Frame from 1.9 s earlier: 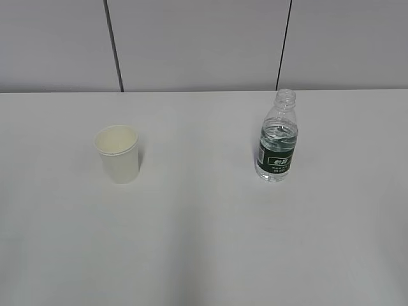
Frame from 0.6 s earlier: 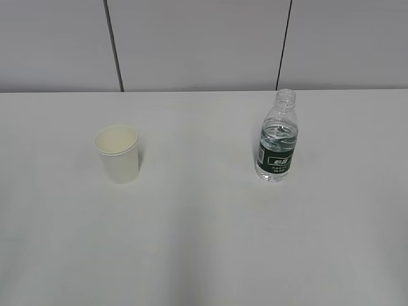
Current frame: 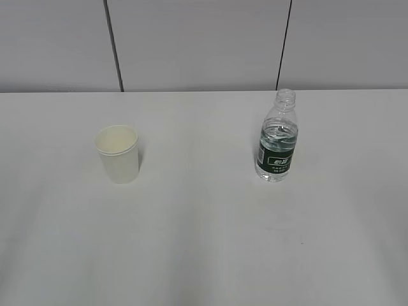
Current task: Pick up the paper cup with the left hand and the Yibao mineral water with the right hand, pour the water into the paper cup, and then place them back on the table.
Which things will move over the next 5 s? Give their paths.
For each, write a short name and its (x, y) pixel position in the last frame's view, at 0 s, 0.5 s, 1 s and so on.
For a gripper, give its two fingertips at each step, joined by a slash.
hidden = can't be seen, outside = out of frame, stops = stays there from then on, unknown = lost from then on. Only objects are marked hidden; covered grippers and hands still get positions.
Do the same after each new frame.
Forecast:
robot's left gripper: outside outside outside outside/(2, 64) outside/(6, 107) (7, 123)/(35, 129) (46, 150)/(70, 157) (65, 192)/(86, 202) (65, 191)/(86, 200) (71, 167)/(101, 179) (99, 161)/(127, 173)
robot's right gripper: outside outside outside (400, 71)/outside (378, 83)/outside (356, 119)/(394, 113) (340, 125)/(377, 117) (326, 132)/(360, 124) (321, 142)/(354, 134) stops

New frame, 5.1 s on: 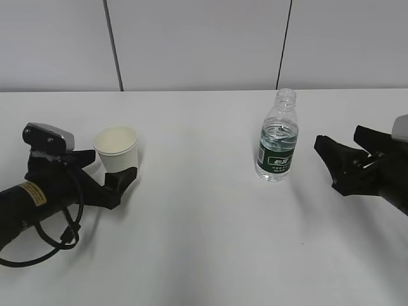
robot's left gripper: (102, 159)/(130, 171) (109, 154)/(135, 164) (109, 154)/(135, 164) (109, 154)/(135, 164) (110, 154)/(135, 164) (110, 157)/(135, 167) (110, 157)/(135, 167) (111, 154)/(135, 164) (111, 150)/(135, 159) (114, 151)/(132, 158) (124, 155)/(140, 164)
robot's right gripper: (321, 142)/(354, 134) (315, 154)/(349, 147) (294, 157)/(325, 150) (272, 156)/(299, 148) (262, 151)/(287, 143) (259, 146)/(284, 137) (260, 143)/(282, 135) stops

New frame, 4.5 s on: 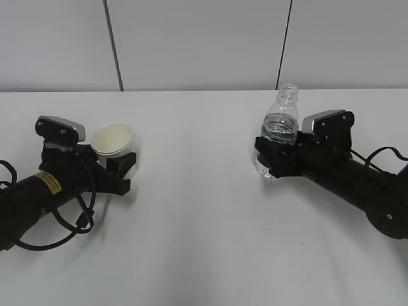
white paper cup: (115, 152) (122, 156) (128, 160) (141, 166) (163, 172) (185, 173) (198, 170) (200, 164) (217, 163) (217, 159) (218, 159)
clear water bottle with green label: (278, 134) (276, 135) (273, 137) (272, 137) (269, 134) (262, 128) (258, 123) (258, 117) (258, 114) (260, 114) (261, 108)
robot's left gripper: (114, 151)/(132, 158) (124, 155)/(140, 164) (127, 157)/(143, 166) (137, 162)/(152, 171) (165, 171)/(178, 183) (191, 171)/(205, 185) (199, 162)/(213, 176) (201, 161)/(215, 174) (217, 158)/(231, 173) (217, 155)/(231, 170) (216, 155)/(230, 169)
robot's right gripper: (260, 143)/(281, 135) (260, 144)/(280, 136) (259, 144)/(279, 137) (256, 148)/(274, 137) (254, 144)/(272, 130) (247, 135)/(263, 119) (246, 130)/(261, 111) (245, 125)/(258, 104) (244, 122)/(255, 98) (246, 124)/(254, 99) (248, 114)/(256, 87)

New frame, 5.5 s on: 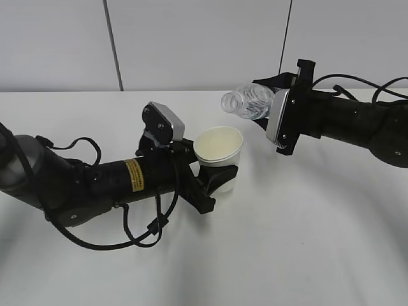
robot's right gripper: (252, 111)/(258, 84) (255, 109)/(259, 82) (257, 107)/(260, 81) (258, 106)/(260, 80) (259, 106)/(260, 80) (259, 106)/(260, 80) (259, 106)/(260, 80) (260, 105)/(260, 80) stops

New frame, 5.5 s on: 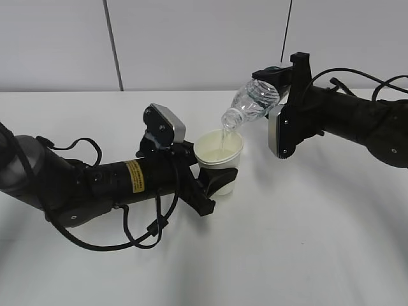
white paper cup: (219, 163) (219, 163) (218, 163) (215, 158) (207, 151) (186, 140) (149, 129) (119, 125) (114, 130) stops
clear water bottle with green label: (263, 94) (263, 94) (264, 94) (265, 92) (262, 87) (264, 86) (263, 94) (265, 107) stops
robot's left gripper: (218, 158)/(232, 172) (218, 158)/(232, 173) (218, 158)/(231, 173) (214, 154)/(228, 167) (208, 148)/(224, 159) (184, 137)/(200, 146) (148, 125)/(164, 132) (116, 124)/(132, 130) (113, 131)/(129, 137) (113, 131)/(129, 137) (109, 130)/(132, 138)
robot's right gripper: (259, 101)/(259, 76) (258, 101)/(259, 75) (257, 102)/(261, 75) (253, 101)/(264, 75) (251, 99)/(267, 80) (249, 96)/(268, 87) (247, 106)/(265, 98) (249, 116)/(267, 109) stops

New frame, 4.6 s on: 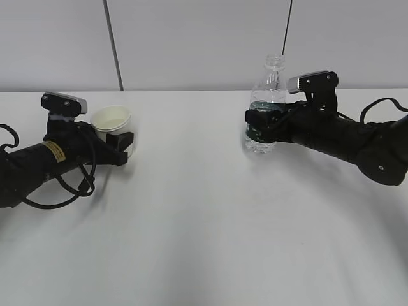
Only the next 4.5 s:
clear water bottle with green label: (266, 106) (266, 106) (267, 111) (267, 115) (266, 119) stops
robot's left gripper: (112, 131)/(130, 137) (108, 130)/(132, 138) (108, 130)/(132, 137) (108, 130)/(132, 138) (108, 130)/(132, 138) (108, 130)/(132, 138) (108, 130)/(132, 137) (107, 124)/(131, 131) (106, 119)/(131, 126) (106, 116)/(130, 123)
robot's right gripper: (251, 116)/(269, 110) (251, 115)/(269, 110) (251, 122)/(269, 116) (252, 125)/(270, 119) (251, 126)/(269, 120) (250, 126)/(269, 119) (246, 127)/(271, 118) (248, 120)/(274, 111) (248, 109)/(274, 101) (250, 98)/(276, 90)

